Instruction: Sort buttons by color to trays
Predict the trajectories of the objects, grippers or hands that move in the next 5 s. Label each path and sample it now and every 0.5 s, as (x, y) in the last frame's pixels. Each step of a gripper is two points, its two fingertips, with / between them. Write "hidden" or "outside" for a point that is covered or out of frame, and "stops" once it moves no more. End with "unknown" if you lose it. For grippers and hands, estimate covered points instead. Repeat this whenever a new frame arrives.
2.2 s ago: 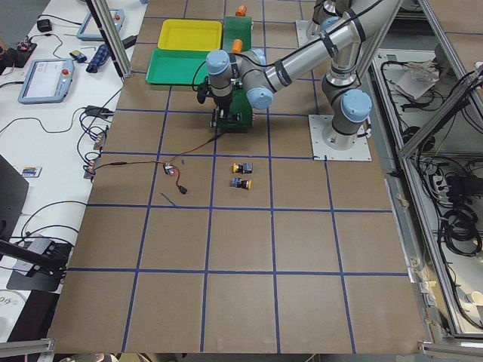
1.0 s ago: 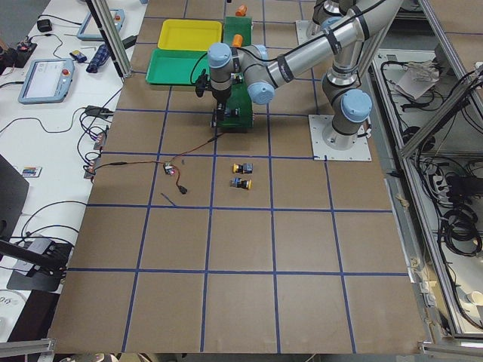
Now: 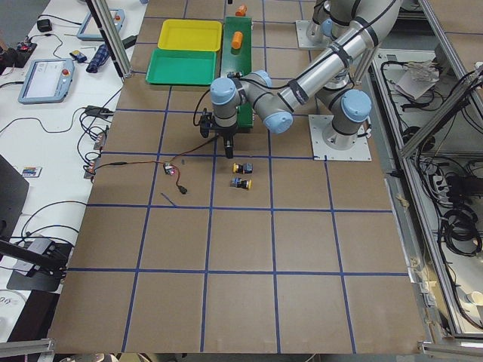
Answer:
orange cylinder: (237, 40) (237, 38) (237, 36) (237, 34) (237, 33) (237, 31) (237, 29) hidden hidden hidden hidden
yellow push button: (242, 168) (242, 168) (242, 168) (242, 168) (241, 164) (232, 142) (224, 121) (225, 114) (230, 114) (235, 114) (235, 112)
robot's left gripper: (234, 161)/(233, 144) (239, 168)/(238, 151) (242, 172)/(241, 155) (245, 175)/(244, 160) (239, 168)/(239, 160) (220, 142)/(221, 134) (219, 121)/(220, 113) (229, 119)/(230, 112) (232, 119)/(233, 111) (237, 121)/(238, 111) (230, 118)/(231, 101)
robot's right gripper: (230, 4)/outside (230, 5)/outside (229, 5)/outside (229, 9)/outside (226, 24)/(225, 14) (225, 42)/(225, 31) (222, 52)/(222, 42) (227, 59)/(226, 48) (231, 61)/(229, 50) (233, 62)/(231, 52) (229, 55)/(228, 50)

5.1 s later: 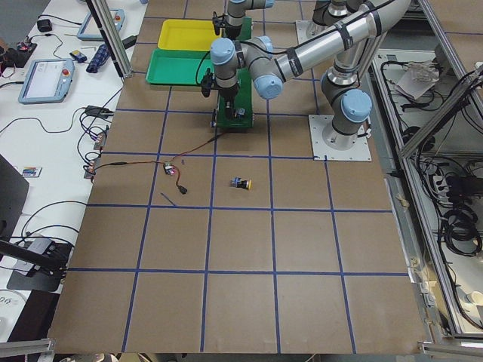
orange cylinder: hidden hidden hidden (238, 15) (238, 14) (239, 12) (249, 16) stops
green push button: hidden hidden hidden (190, 46) (185, 57) (181, 66) stops
yellow push button: (235, 112) (235, 109) (235, 106) (235, 103) (235, 100) (235, 98) hidden hidden (236, 90) (236, 87) (236, 85)
yellow push button: (241, 183) (241, 183) (241, 183) (241, 183) (241, 183) (240, 182) (230, 169) (229, 142) (229, 116) (229, 114) (230, 112)
robot's left gripper: (228, 118)/(229, 100) (221, 140)/(220, 121) (220, 172)/(222, 152) (230, 184)/(231, 166) (234, 188)/(236, 170) (234, 184)/(235, 178) (220, 165)/(222, 159) (215, 128)/(216, 122) (223, 119)/(224, 113) (224, 118)/(225, 112) (224, 115)/(225, 103)
robot's right gripper: (228, 54)/(227, 49) (221, 48)/(219, 43) (202, 42)/(200, 37) (185, 50)/(183, 45) (186, 54)/(183, 43) (202, 47)/(199, 34) (219, 41)/(217, 29) (232, 44)/(230, 32) (234, 50)/(233, 40) (229, 57)/(228, 46) (229, 62)/(227, 51)

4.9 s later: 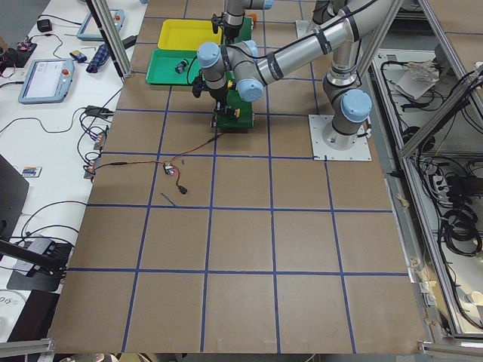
green push button: hidden hidden hidden hidden hidden (202, 46) (200, 54) (197, 64) (196, 68) stops
yellow push button: (236, 85) (236, 83) (237, 81) (237, 80) (237, 77) (237, 74) (237, 72) (237, 70) (237, 68) (237, 66) (237, 63)
yellow push button: (230, 112) (232, 108) (232, 105) (232, 102) (232, 100) (232, 96) (233, 94) (233, 92) (233, 90) (233, 87) (233, 85)
robot's left gripper: (224, 115)/(225, 104) (218, 114)/(220, 98) (217, 104)/(220, 89) (228, 91)/(229, 77) (232, 84)/(230, 69) (237, 74)/(236, 58) stops
robot's right gripper: (228, 62)/(227, 51) (232, 64)/(230, 54) (231, 61)/(229, 56) (216, 52)/(215, 46) (205, 43)/(204, 37) (202, 49)/(201, 43) (197, 59)/(196, 54) (196, 68)/(194, 60) (195, 58)/(192, 47) (209, 37)/(206, 26) (225, 42)/(224, 31)

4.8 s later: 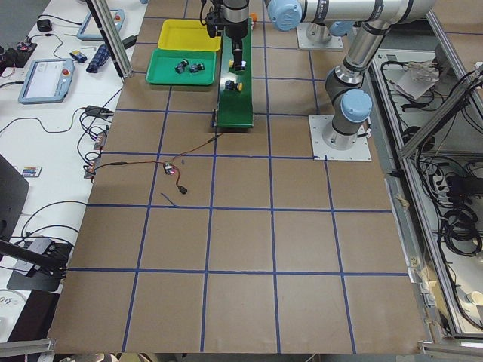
yellow push button: (237, 64) (237, 62) (238, 60) (237, 58) (236, 56) (230, 51) (217, 40) (204, 28) (200, 33) (198, 41) (197, 44)
yellow push button: (233, 86) (233, 84) (233, 82) (233, 79) (234, 77) (234, 75) (234, 72) (234, 70) (234, 68) stops
robot's right gripper: (219, 37)/(218, 27) (228, 47)/(228, 37) (231, 54)/(233, 44) (237, 62)/(239, 51) (240, 65)/(241, 56) (234, 58)/(233, 53) (214, 37)/(212, 31) (203, 31)/(201, 26) (201, 46)/(199, 41) (200, 45)/(197, 33) (209, 39)/(208, 28)

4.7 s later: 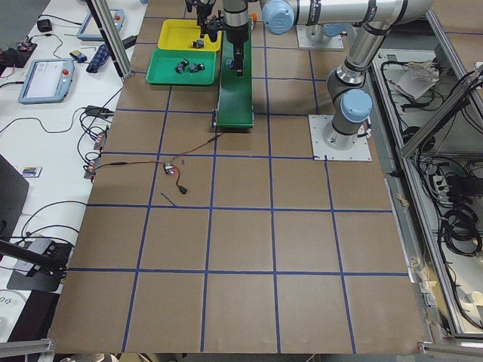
yellow push button: (235, 65) (234, 64) (234, 63) (234, 63) (230, 56) (220, 47) (207, 35) (194, 23) (192, 26) (192, 31) (192, 31)
robot's right gripper: (201, 39)/(199, 27) (213, 45)/(213, 34) (227, 63)/(229, 51) (234, 67)/(235, 56) (229, 61)/(229, 56) (214, 44)/(213, 39) (204, 27)/(202, 23) (194, 27)/(193, 22) (193, 28)/(189, 17) (203, 11)/outside outside

